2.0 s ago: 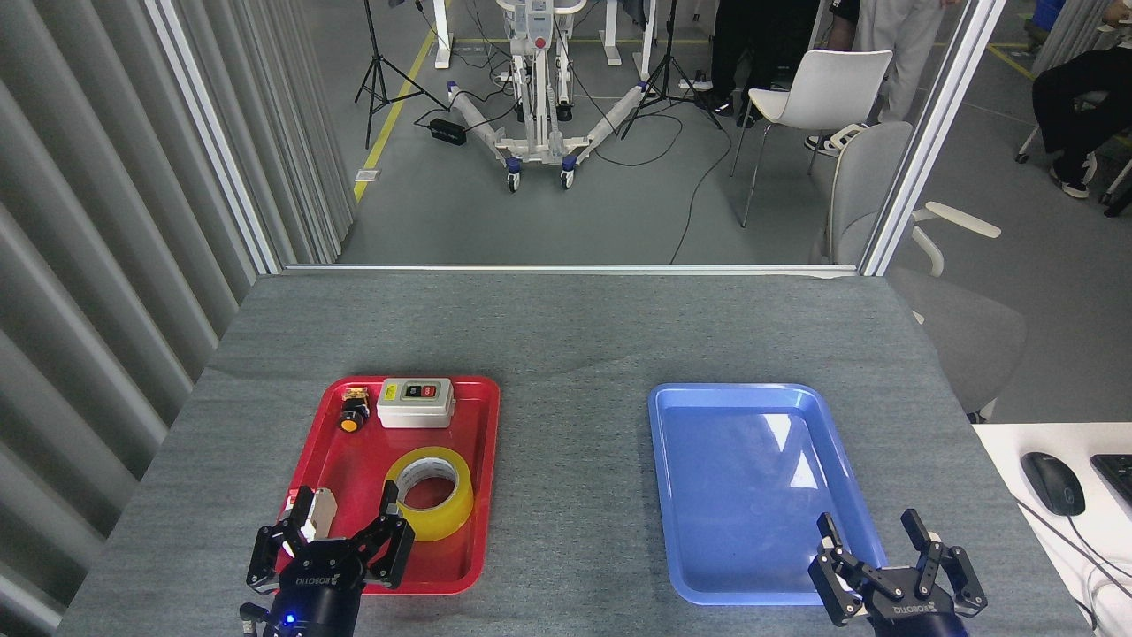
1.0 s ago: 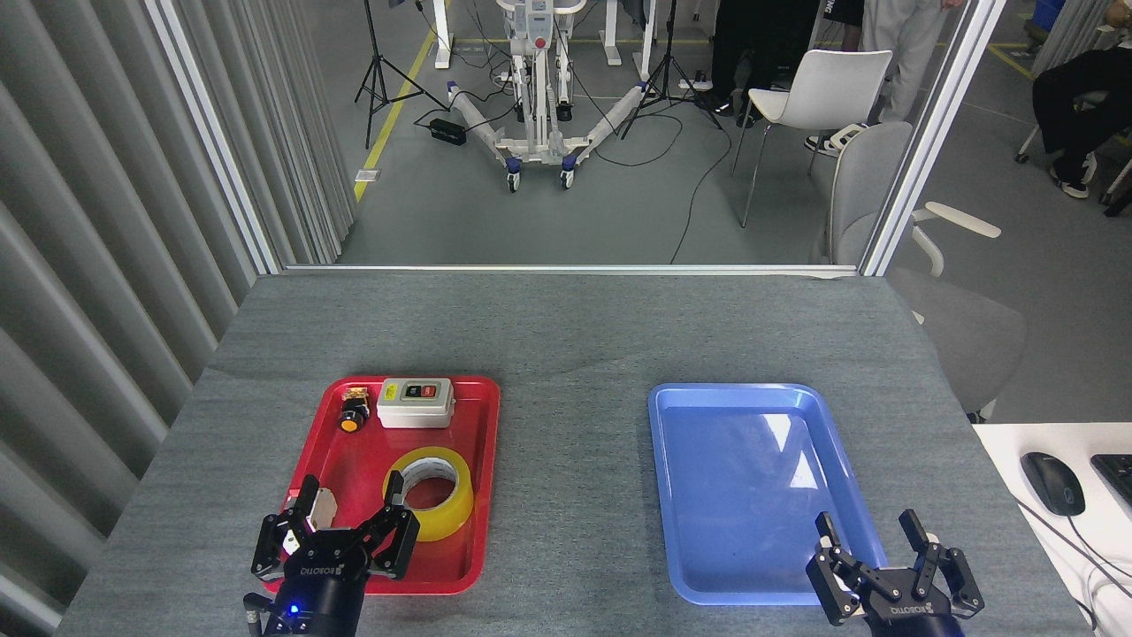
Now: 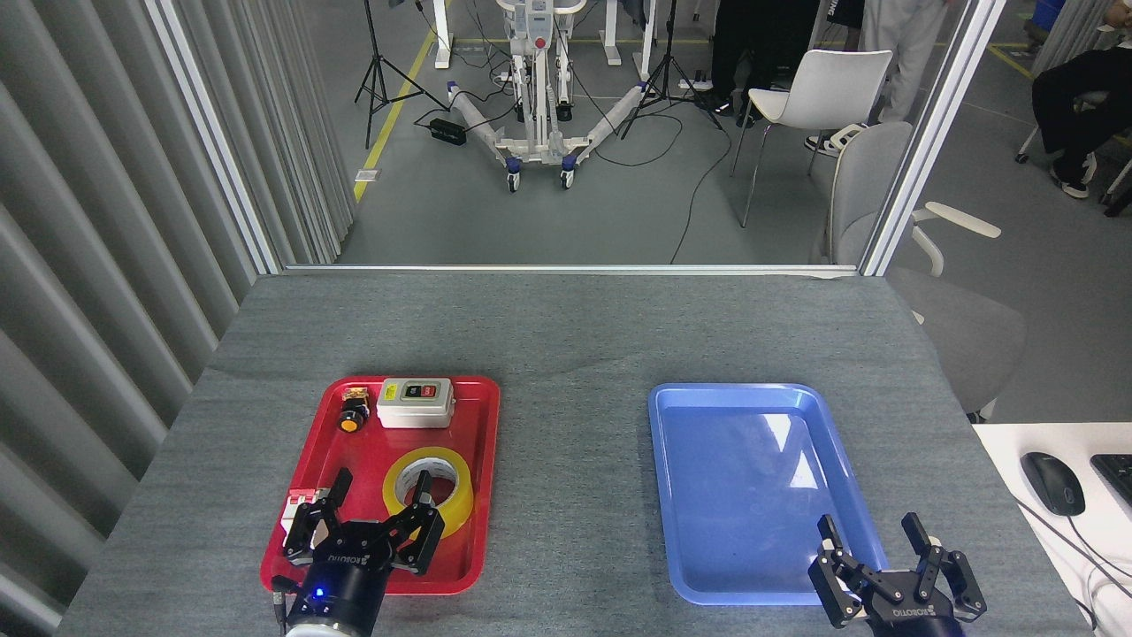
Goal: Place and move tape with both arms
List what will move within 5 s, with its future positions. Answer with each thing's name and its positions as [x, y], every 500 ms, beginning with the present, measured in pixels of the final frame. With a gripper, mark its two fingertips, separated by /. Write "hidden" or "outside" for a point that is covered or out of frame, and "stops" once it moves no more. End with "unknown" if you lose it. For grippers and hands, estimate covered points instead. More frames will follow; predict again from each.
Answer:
robot's left gripper: [355, 465]/[428, 469] [354, 448]/[423, 453] [361, 457]/[426, 466] [372, 443]/[436, 452] [359, 455]/[421, 463] [363, 467]/[425, 474] [359, 471]/[420, 477] [365, 470]/[420, 476] [376, 471]/[415, 476] [383, 470]/[410, 473] [387, 470]/[399, 472]

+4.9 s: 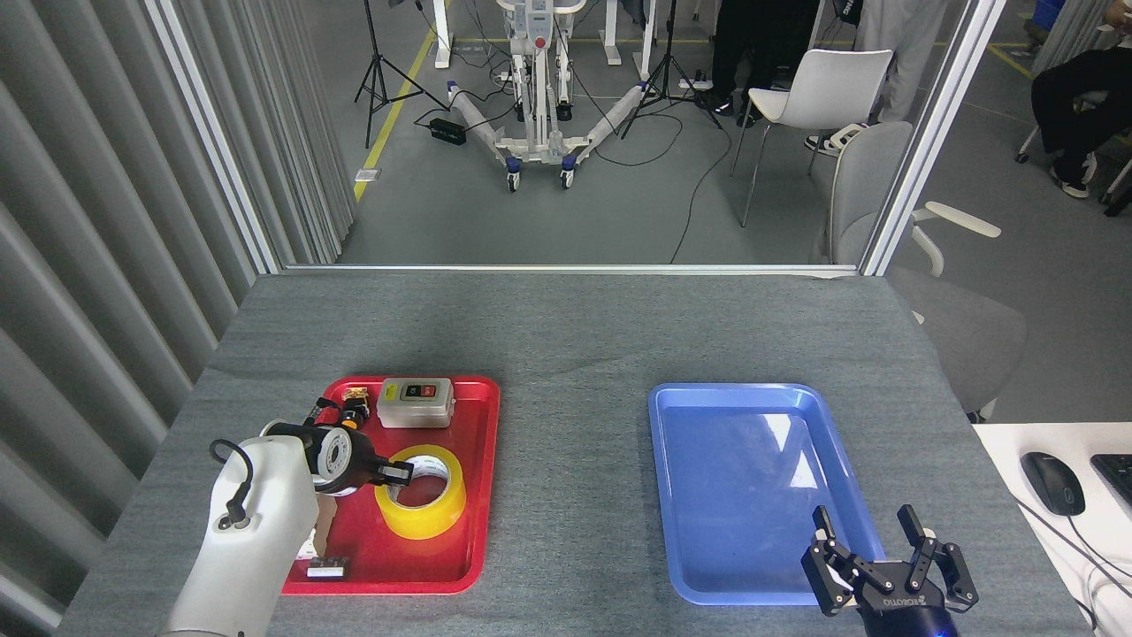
yellow tape roll: [419, 490] [425, 479] [435, 463] [458, 456] [496, 478] [546, 513] [600, 555] [624, 571] stops
robot's left gripper: [386, 470]/[401, 473] [396, 467]/[396, 467] [406, 452]/[406, 452] [434, 436]/[434, 436] [461, 470]/[461, 470] [527, 493]/[527, 493] [587, 536]/[587, 537] [611, 553]/[612, 553] [607, 551]/[608, 552] stops
robot's right gripper: [897, 507]/[818, 510] [896, 497]/[818, 499] [895, 453]/[816, 456] [902, 450]/[823, 454] [904, 455]/[824, 457] [904, 455]/[838, 446] [826, 461]/[798, 466] [733, 549]/[722, 572] [728, 568]/[717, 597] [783, 498]/[771, 511] [744, 537]/[741, 549]

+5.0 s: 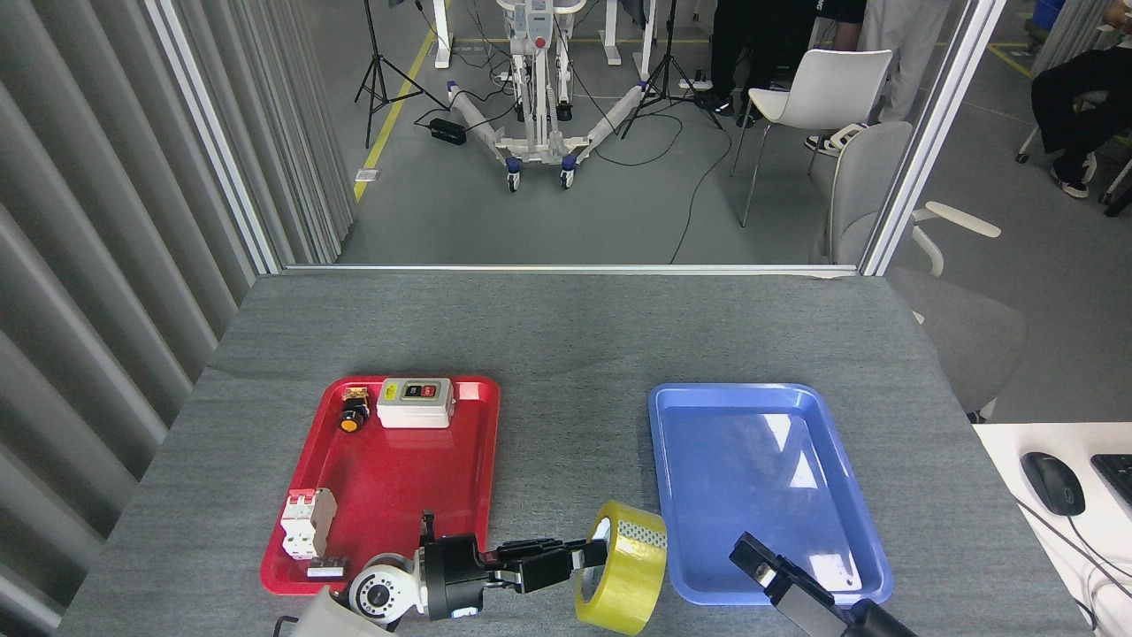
yellow tape roll: [619, 566] [616, 565] [613, 562] [600, 553] [586, 545] [573, 540] [566, 538] [590, 540] [595, 540] [633, 520] [767, 438]
robot's left gripper: [603, 546]/[604, 547] [599, 543]/[600, 544] [596, 541]/[597, 542] [584, 534]/[585, 535] [568, 528]/[570, 529] [557, 523]/[558, 524] [550, 519]/[552, 520] [531, 511]/[542, 518] [518, 503]/[531, 511] [409, 433]/[427, 435] [254, 391]/[317, 389]
robot's right gripper: [743, 537]/[740, 548] [746, 555]/[761, 565] [682, 570]/[688, 591] [637, 555]/[640, 581] [601, 540]/[602, 559] [592, 529]/[592, 540] [591, 533]/[590, 540] [593, 542]/[592, 546] [595, 549]/[595, 551] [631, 529]/[631, 529] [787, 427]/[787, 427]

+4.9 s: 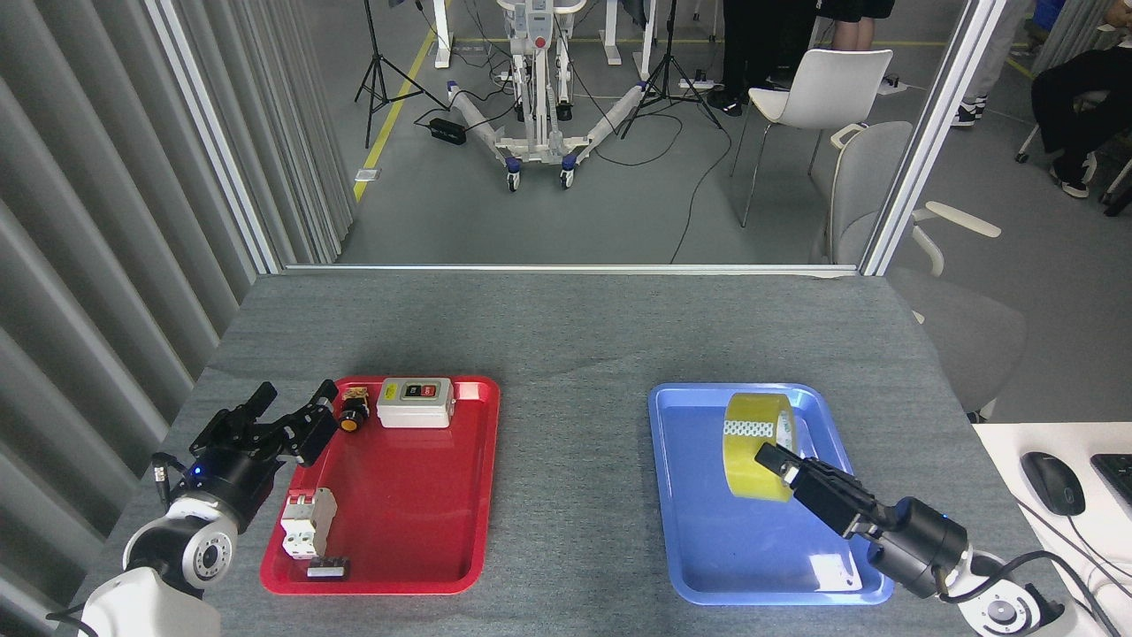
yellow tape roll: [761, 446] [794, 404] [776, 441] [768, 466] [760, 468] [754, 476] stops
robot's left gripper: [275, 383]/[334, 382] [228, 478]/[301, 467] [294, 515]/[375, 503] [332, 499]/[410, 499] [334, 513]/[411, 512] [333, 507]/[409, 506] [330, 501]/[407, 501] [316, 501]/[393, 498] [304, 505]/[381, 502] stops
robot's right gripper: [766, 448]/[766, 448] [773, 403]/[773, 403] [747, 439]/[747, 439] [741, 458]/[741, 458] [732, 462]/[724, 461] [755, 468]/[705, 460] [770, 419]/[714, 417] [847, 396]/[779, 407] [908, 480]/[830, 482] [962, 490]/[878, 493] [967, 506]/[887, 504]

